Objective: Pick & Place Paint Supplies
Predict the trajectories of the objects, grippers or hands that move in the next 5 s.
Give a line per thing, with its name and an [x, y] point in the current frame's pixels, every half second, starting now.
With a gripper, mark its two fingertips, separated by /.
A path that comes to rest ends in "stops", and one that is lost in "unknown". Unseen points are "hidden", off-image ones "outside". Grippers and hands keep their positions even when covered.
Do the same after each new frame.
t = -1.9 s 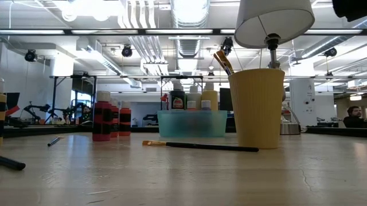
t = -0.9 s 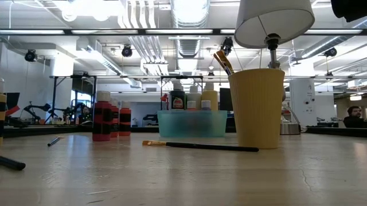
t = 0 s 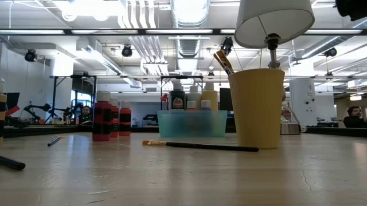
black paintbrush with silver ferrule: hidden [240, 5] [235, 5] [244, 7] [252, 43] [252, 65] [248, 77] [247, 89] [248, 97] stops
robot's left gripper: outside outside outside outside outside [251, 14]/[251, 14] [247, 30]/[247, 30] [246, 26]/[249, 16] outside [152, 20]/[145, 9] [138, 85]/[128, 82]
robot's right gripper: outside outside outside outside outside/[277, 0] outside/[277, 0] outside outside outside/[277, 1] stops

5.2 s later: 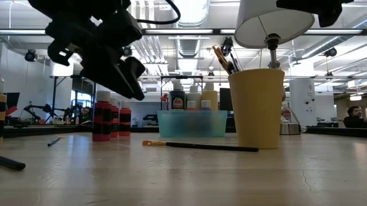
black paintbrush with orange bristles: [200, 146] [200, 146] [200, 146] [200, 146] [181, 145] [171, 61] hidden hidden [282, 10] [318, 2] hidden
robot's left gripper: [142, 94]/[133, 92] [147, 131]/[139, 132] [151, 141]/[144, 143] [147, 143]/[146, 143] [131, 138]/[131, 138] [128, 73]/[128, 73] outside outside outside outside outside
robot's right gripper: outside/[277, 4] outside/[277, 4] outside/[277, 5] outside/[277, 7] outside/[277, 8] outside/[277, 8] outside/[277, 6] outside outside outside outside

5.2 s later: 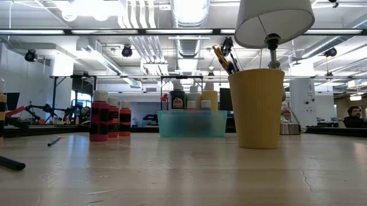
black paintbrush with orange bristles: hidden hidden [272, 6] [271, 7] [264, 7] [257, 7] [249, 7] [233, 8] [232, 16] [243, 42] [252, 57]
robot's left gripper: outside outside outside outside outside outside outside outside outside [137, 2]/outside [137, 8]/outside
robot's right gripper: outside outside outside outside outside outside outside outside outside [228, 3]/[228, 3] [235, 16]/[235, 17]

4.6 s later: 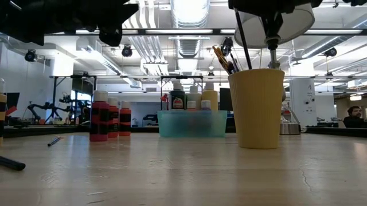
black paintbrush with orange bristles: [245, 49] [254, 60] [252, 73] [251, 85] [251, 90] [248, 92] [245, 95] stops
robot's left gripper: [137, 4]/outside [137, 8]/outside [137, 9]/outside [137, 10]/[130, 0] [137, 10]/[130, 1] [137, 10]/[130, 1] [137, 11]/[130, 2] [137, 11]/[130, 2] [142, 28]/[143, 24] [130, 16]/[135, 16] [123, 22]/[129, 21]
robot's right gripper: [229, 5]/[229, 5] [237, 18]/[237, 18] [238, 26]/[238, 26] [230, 39]/[230, 40] [232, 47]/[232, 49] [233, 19]/[233, 28] outside outside/[252, 1] [260, 26]/[263, 26] [268, 48]/[269, 47] [271, 45]/[271, 45]

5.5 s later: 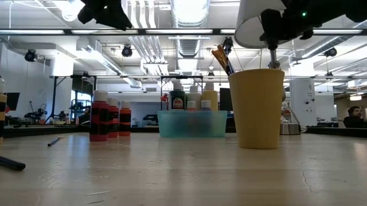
robot's left gripper: [123, 25]/[128, 23] [118, 39]/[124, 35] [93, 54]/[100, 53] [77, 75]/[85, 75] [68, 94]/[82, 94] [58, 111]/[74, 111] [50, 131]/[67, 129] [54, 133]/[72, 131] [54, 139]/[72, 137] [60, 140]/[73, 139] [64, 139]/[70, 139]
robot's right gripper: [261, 38]/[261, 38] [250, 48]/[250, 48] [255, 58]/[255, 58] stops

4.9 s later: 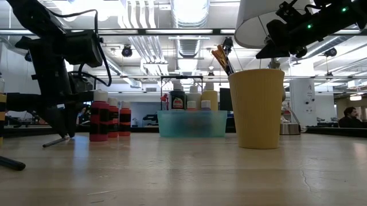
thin black paintbrush: [58, 141] [64, 140] [50, 137] [60, 121] [77, 84] [126, 31] [157, 10] [176, 8] [196, 7] [191, 11] [186, 16]
robot's left gripper: [64, 139]/[70, 139] [68, 139]/[68, 139] [76, 124]/[76, 124] [86, 99]/[86, 99] [99, 53]/[99, 53] outside outside outside outside outside outside
robot's right gripper: [256, 57]/[256, 57] [256, 57]/[256, 57] [256, 57]/[256, 57] [256, 57]/[256, 57] [256, 57]/[256, 57] [253, 52]/[253, 52] [242, 21]/[242, 21] [232, 4]/[229, 12] outside outside outside

